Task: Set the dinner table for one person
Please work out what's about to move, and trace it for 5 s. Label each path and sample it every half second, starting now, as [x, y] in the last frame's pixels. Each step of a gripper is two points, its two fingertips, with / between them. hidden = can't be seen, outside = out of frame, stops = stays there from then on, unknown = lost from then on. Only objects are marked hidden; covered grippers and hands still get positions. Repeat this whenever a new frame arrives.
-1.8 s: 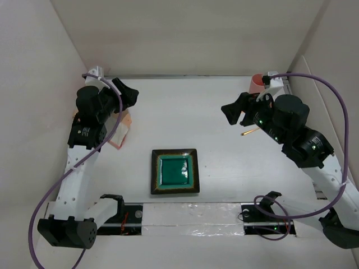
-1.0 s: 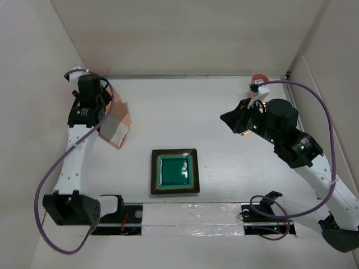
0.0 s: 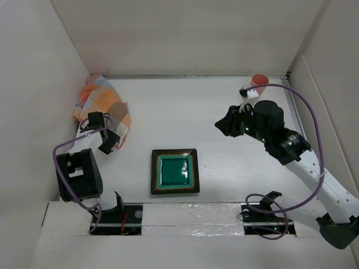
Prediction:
checkered cloth placemat: [104, 110] [107, 102] [154, 97] [166, 97] [167, 98] stops
robot's left gripper: [113, 149]/[118, 142] [143, 124]/[144, 123] [206, 116]/[213, 114] [149, 89]/[155, 83] [151, 99]/[155, 94] [148, 91]/[151, 88] [148, 89]/[151, 86] [147, 91]/[149, 89] [145, 94]/[146, 93] [141, 95]/[141, 94] [139, 100]/[140, 99]
robot's right gripper: [215, 123]/[219, 122] [212, 122]/[216, 121] [212, 117]/[217, 116] [215, 109]/[220, 110] [215, 112]/[215, 112] [216, 113]/[216, 113] [216, 114]/[216, 114] [216, 114]/[218, 115] [213, 119]/[220, 123] [206, 112]/[212, 121] [209, 110]/[211, 117]

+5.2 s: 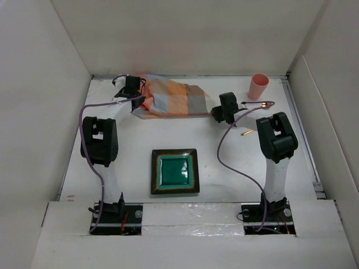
checkered cloth placemat: [170, 98] [165, 98] [176, 76] [176, 99] [171, 56] [177, 100] [179, 108] [182, 116] [182, 119] stops
robot's left gripper: [139, 102]/[140, 101] [126, 86]/[127, 85] [100, 34]/[101, 33] [117, 52]/[118, 51] [116, 48]/[117, 47] [135, 125]/[136, 124] [137, 130]/[137, 129] [138, 141]/[138, 141] [136, 149]/[138, 148] [130, 135]/[133, 133] [133, 121]/[134, 120]
robot's right gripper: [213, 111]/[214, 113] [215, 96]/[215, 96] [246, 24]/[246, 24] [228, 47]/[228, 47] [226, 41]/[226, 41] [220, 115]/[220, 115] [224, 132]/[224, 132] [226, 141]/[226, 141] [228, 142]/[228, 142] [230, 139]/[238, 142] [201, 167]/[209, 168]

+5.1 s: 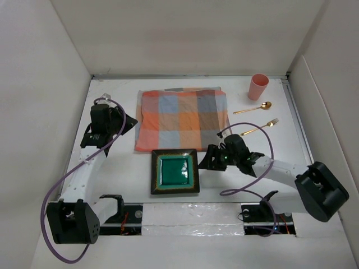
green square plate: [174, 171] [174, 172] [174, 162] [176, 114] [180, 118] [181, 122] stops
robot's left gripper: [134, 122]/[136, 120] [134, 126]/[138, 124] [132, 123]/[136, 121] [129, 116]/[134, 114] [130, 117]/[134, 115] [131, 119]/[135, 117] [131, 119]/[135, 117] [136, 120]/[138, 119] [138, 123]/[140, 121] [140, 126]/[143, 125] [141, 128]/[143, 126]
robot's right gripper: [197, 168]/[205, 169] [187, 173]/[189, 174] [190, 167]/[190, 167] [191, 112]/[191, 112] [196, 118]/[196, 118] [196, 121]/[196, 121] [198, 124]/[201, 126] [218, 102]/[218, 102] [253, 58]/[261, 61] [253, 79]/[259, 81] [253, 84]/[253, 84]

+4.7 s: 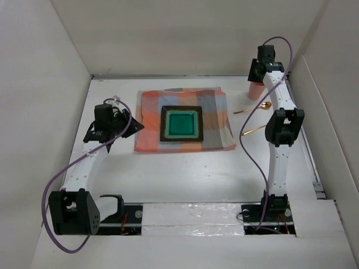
pink cup: [258, 87] [253, 78] [224, 78] [219, 85] [219, 89] stops
robot's left gripper: [140, 128]/[143, 126] [141, 128]/[143, 126] [141, 128]/[144, 126] [142, 129]/[144, 128] [142, 129]/[144, 128] [142, 130]/[144, 128] [141, 130]/[145, 128] [143, 132]/[147, 130] [146, 139]/[150, 137] stops
robot's right gripper: [252, 80]/[258, 81] [252, 77]/[252, 77] [212, 74]/[212, 74] [214, 82]/[214, 82] [213, 85]/[213, 85] [211, 89]/[215, 89] [211, 81]/[221, 80] [268, 94]/[268, 94] [264, 126]/[267, 129] [262, 125]/[265, 128] [262, 125]/[264, 127]

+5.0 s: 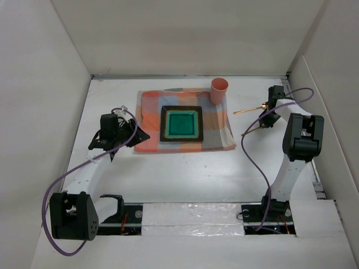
gold fork: [260, 127] [261, 131] [215, 121] [181, 119] [156, 124] [150, 128] stops
robot's left gripper: [146, 138]/[149, 136] [145, 137]/[149, 135] [142, 126]/[145, 124] [129, 111]/[136, 108] [136, 120]/[143, 118] [140, 123]/[146, 121] [139, 124]/[145, 122] [142, 125]/[143, 125] [145, 129]/[147, 128] [146, 127]/[150, 126] [146, 124]/[150, 123]
robot's right gripper: [262, 126]/[264, 127] [264, 129]/[264, 129] [233, 110]/[233, 110] [155, 119]/[155, 119] [151, 120]/[151, 120] [150, 125]/[150, 125] [146, 122]/[151, 123] [207, 82]/[207, 82] [258, 101]/[260, 103] [254, 105]/[259, 109] [253, 108]/[254, 108]

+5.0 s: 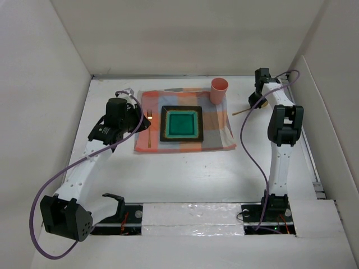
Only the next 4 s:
gold spoon: [251, 108] [253, 114] [242, 102] [216, 126] [213, 128] [215, 125] stops
robot's left gripper: [146, 123]/[150, 122] [144, 121]/[148, 120] [150, 123]/[154, 122] [147, 121]/[151, 120] [145, 125]/[149, 124] [146, 125]/[149, 124] [145, 126]/[150, 124] [144, 113]/[150, 110] [106, 88]/[116, 82]
robot's right gripper: [253, 108]/[253, 109] [256, 113]/[256, 113] [243, 99]/[243, 99] [215, 124]/[215, 124] [213, 125]/[213, 125] [215, 123]/[215, 123] [212, 120]/[218, 120] [209, 109]/[226, 110] [277, 79]/[296, 88]

